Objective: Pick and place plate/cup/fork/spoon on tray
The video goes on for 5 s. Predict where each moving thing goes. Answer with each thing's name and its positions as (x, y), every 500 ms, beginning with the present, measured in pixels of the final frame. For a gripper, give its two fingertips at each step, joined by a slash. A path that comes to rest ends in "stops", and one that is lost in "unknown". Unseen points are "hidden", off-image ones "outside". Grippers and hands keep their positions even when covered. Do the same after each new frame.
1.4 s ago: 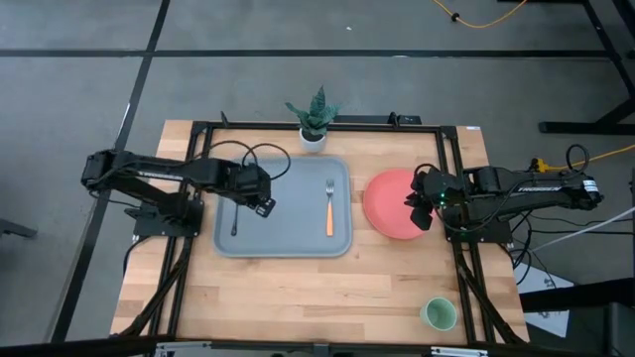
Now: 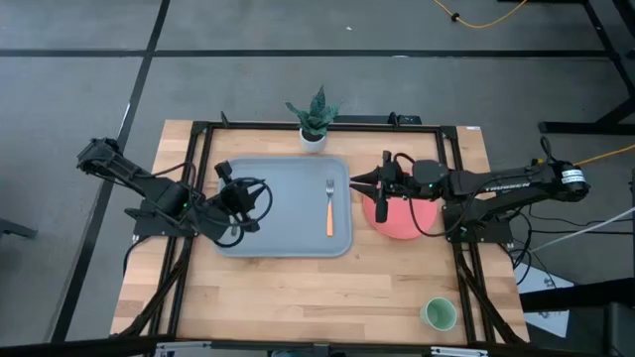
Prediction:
pink plate: (400, 203) (400, 203) (400, 203) (400, 203) (400, 203) (399, 203) (400, 201) (400, 199) (402, 198) (384, 186) (326, 195)
robot's right gripper: (350, 185)/(351, 179) (359, 202)/(359, 197) (368, 228)/(369, 223) (363, 252)/(363, 247) (376, 235)/(377, 230) (379, 236)/(381, 231) (381, 232)/(382, 227) (388, 232)/(390, 227) (391, 227)/(391, 227) (381, 215)/(381, 215) (336, 227)/(336, 227)

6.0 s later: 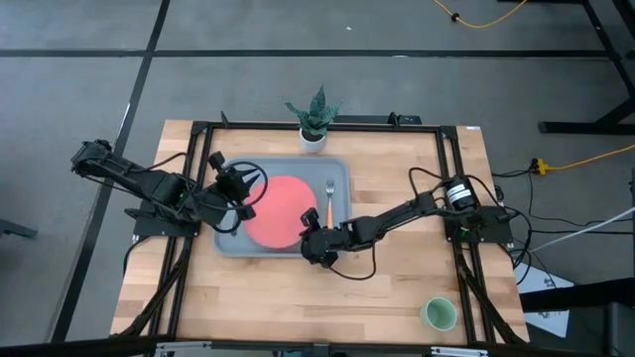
robot's right gripper: (300, 237)/(299, 234) (301, 234)/(300, 231) (308, 231)/(307, 228) (284, 225)/(284, 221) (279, 204)/(280, 200) (298, 215)/(298, 212) (311, 214)/(311, 211) (306, 212)/(307, 209) (354, 203)/(354, 199) (414, 240)/(416, 236) (429, 269)/(432, 266)

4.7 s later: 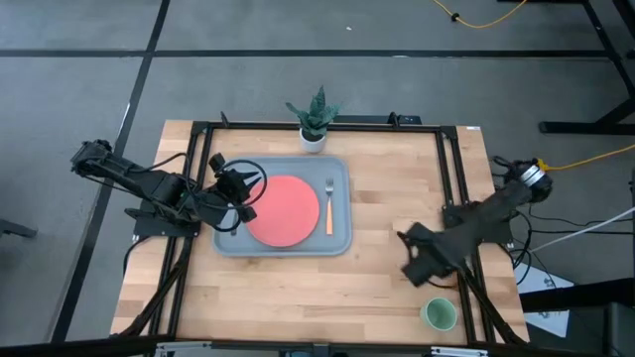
robot's right gripper: (430, 250)/(433, 248) (429, 286)/(431, 283) (443, 310)/(444, 306) (442, 307)/(442, 302) (444, 310)/(444, 306) (443, 312)/(443, 308) (442, 313)/(442, 306) (441, 317)/(441, 309) (441, 320)/(440, 312) (443, 311)/(442, 303) (440, 305)/(439, 297)

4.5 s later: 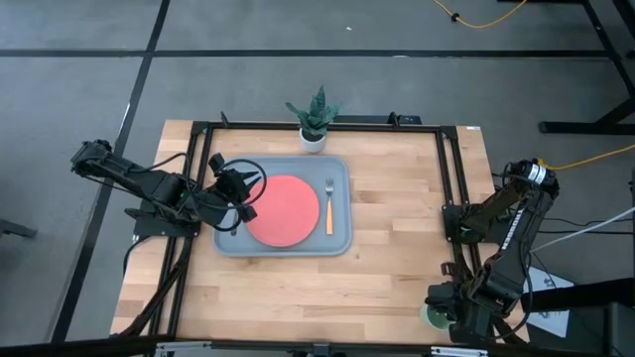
green cup: (439, 314) (437, 314) (436, 314) (429, 307) (396, 277) (359, 172) (327, 152) (311, 159) (315, 167) stops
robot's right gripper: (443, 311)/(442, 303) (440, 305)/(439, 297) (438, 302)/(438, 294) (435, 302)/(435, 295) (411, 285)/(411, 284) (367, 155)/(367, 155) (322, 149)/(322, 149) (320, 155)/(320, 155) (320, 160)/(320, 160) (319, 160)/(319, 160) (324, 163)/(324, 163)

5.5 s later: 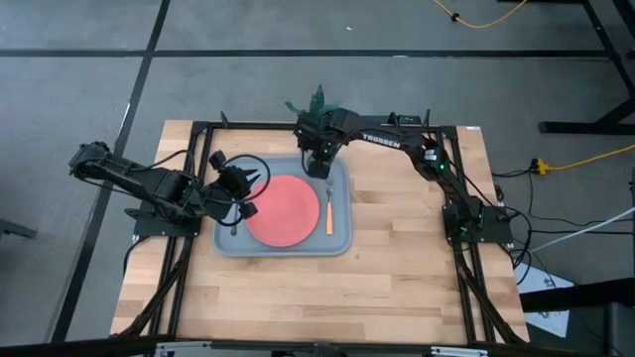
robot's left gripper: (259, 170)/(261, 174) (259, 170)/(261, 174) (259, 170)/(261, 174) (258, 170)/(260, 174) (254, 173)/(256, 176) (270, 188)/(271, 192) (275, 204)/(275, 208) stops
robot's right gripper: (319, 157)/(319, 157) (333, 171)/(333, 171) (324, 198)/(324, 198) (324, 172)/(324, 172) (318, 162)/(318, 162) (327, 160)/(327, 160) (334, 161)/(334, 161) (327, 164)/(327, 164) (320, 158)/(320, 158) (330, 154)/(330, 154) (332, 154)/(332, 154)

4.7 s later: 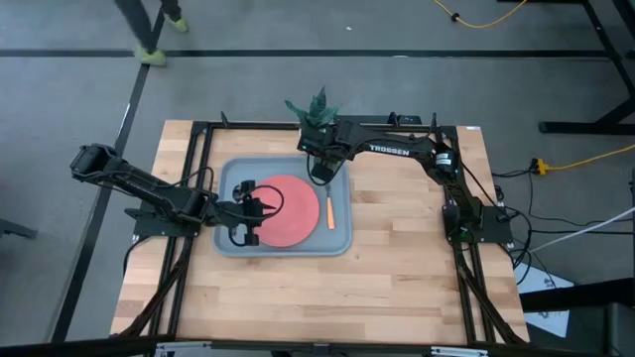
robot's right gripper: (329, 151)/(329, 151) (334, 154)/(334, 154) (335, 164)/(335, 164) (338, 169)/(338, 169) (324, 162)/(324, 162) (318, 162)/(318, 162) (318, 163)/(318, 163) (326, 166)/(326, 166) (322, 167)/(322, 167) (322, 167)/(323, 165) (324, 164)/(325, 160)

